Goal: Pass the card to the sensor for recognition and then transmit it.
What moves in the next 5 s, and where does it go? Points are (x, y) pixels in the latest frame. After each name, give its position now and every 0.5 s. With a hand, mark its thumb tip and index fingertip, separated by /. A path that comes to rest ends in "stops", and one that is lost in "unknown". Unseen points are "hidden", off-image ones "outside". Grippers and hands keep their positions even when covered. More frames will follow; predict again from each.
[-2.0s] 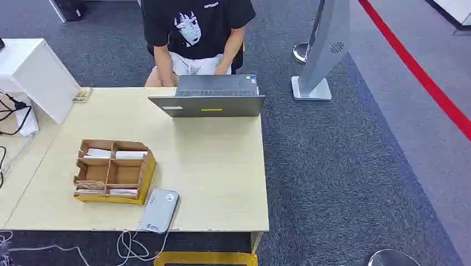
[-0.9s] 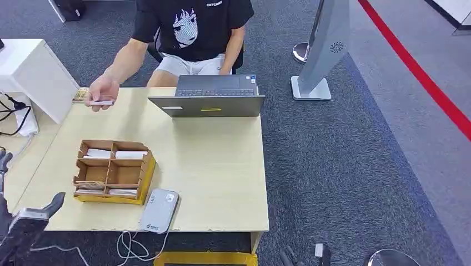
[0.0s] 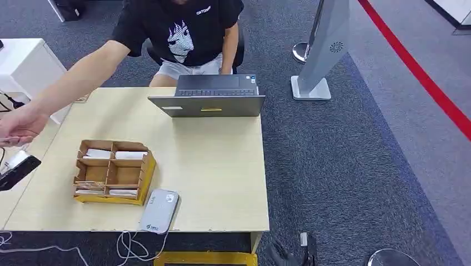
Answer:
white ID card: (3, 140) hidden hidden hidden (112, 210) (130, 212) (147, 218) (149, 219) (137, 209) (89, 166) (78, 160)
left robot hand: outside outside outside outside (102, 207)/(94, 206) (122, 209)/(113, 208) (141, 216)/(133, 214) (143, 218)/(136, 216) (131, 205)/(124, 204) (84, 165)/(78, 163) (74, 159)/(70, 156)
right robot hand: (271, 246)/(276, 242) (269, 246)/(276, 242) (272, 246)/(277, 241) (279, 252)/(286, 247) (285, 256)/(293, 251) (283, 256)/(291, 249) (280, 255)/(287, 248) (279, 255)/(287, 247) (276, 254)/(284, 245) (268, 248)/(276, 242) (267, 247)/(275, 241)
human hand on the left: (1, 136)/(0, 143) (0, 118)/(1, 128) (105, 122)/(98, 123) (106, 120)/(100, 121) (107, 118)/(101, 120) (107, 118)/(101, 120) (107, 118)/(101, 120) (106, 118)/(100, 120) (108, 116)/(102, 118) (108, 114)/(99, 118) (92, 147)/(70, 141)

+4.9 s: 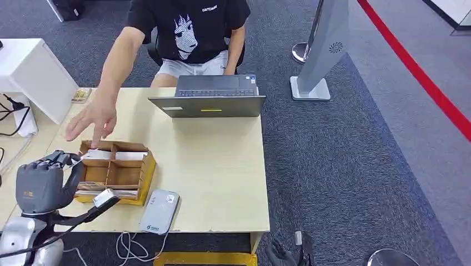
white ID card: (79, 161) (75, 154) (81, 135) (118, 96) (100, 97) (94, 97) (94, 97) (95, 96) hidden hidden hidden
yellow patterned card: (90, 185) (90, 185) (90, 185) (90, 185) (90, 185) (90, 185) (90, 185) (90, 185) (89, 185) (88, 189) (87, 195)
left robot hand: (76, 159)/(70, 157) (70, 157)/(69, 151) (73, 154)/(65, 137) (86, 163)/(63, 123) (98, 192)/(83, 148) (92, 202)/(81, 155) (73, 198)/(66, 152) (73, 205)/(67, 158) (73, 207)/(66, 161) (75, 204)/(65, 159) (77, 199)/(65, 156)
right robot hand: (267, 247)/(275, 241) (266, 245)/(273, 239) (267, 245)/(274, 238) (270, 246)/(277, 239) (275, 250)/(283, 242) (277, 251)/(286, 243) (277, 249)/(286, 241) (276, 248)/(284, 240) (275, 248)/(282, 239) stops
human hand on the left: (94, 146)/(69, 139) (84, 148)/(71, 146) (88, 127)/(77, 126) (118, 89)/(113, 91) (104, 90)/(97, 91) (100, 91)/(93, 91) (102, 92)/(96, 92) (108, 97)/(101, 107) (95, 145)/(91, 154) (82, 184)/(80, 193) (72, 147)/(68, 157)

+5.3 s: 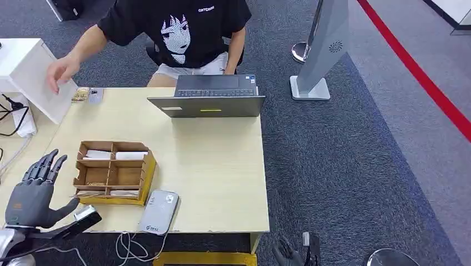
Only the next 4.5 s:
yellow patterned card: (86, 195) (86, 195) (86, 195) (86, 195) (86, 195) (85, 195) (79, 187) (68, 171) (56, 148) (96, 136)
yellow patterned card: (82, 95) (82, 95) (79, 90) (82, 77) (118, 134) (121, 198) (112, 178) (85, 109) (80, 96) (80, 96)
wooden organizer box: (115, 172) (115, 172) (115, 172) (115, 172) (115, 172) (115, 172) (115, 172) (115, 174) (115, 174) (114, 162)
left robot hand: (77, 200)/(66, 157) (78, 201)/(67, 158) (78, 202)/(68, 159) (79, 207)/(73, 165) (76, 201)/(76, 177) (71, 195)/(75, 187) (64, 185)/(69, 177) (51, 168)/(57, 161) (37, 154)/(42, 145) (47, 165)/(30, 126)
human hand on the left: (61, 82)/(57, 93) (89, 88)/(82, 90) (87, 83)/(81, 86) (83, 68)/(80, 72) (111, 127)/(119, 129) (115, 194)/(123, 198) (105, 188)/(107, 192) (83, 164)/(72, 166) (60, 140)/(49, 140) (96, 129)/(86, 133)

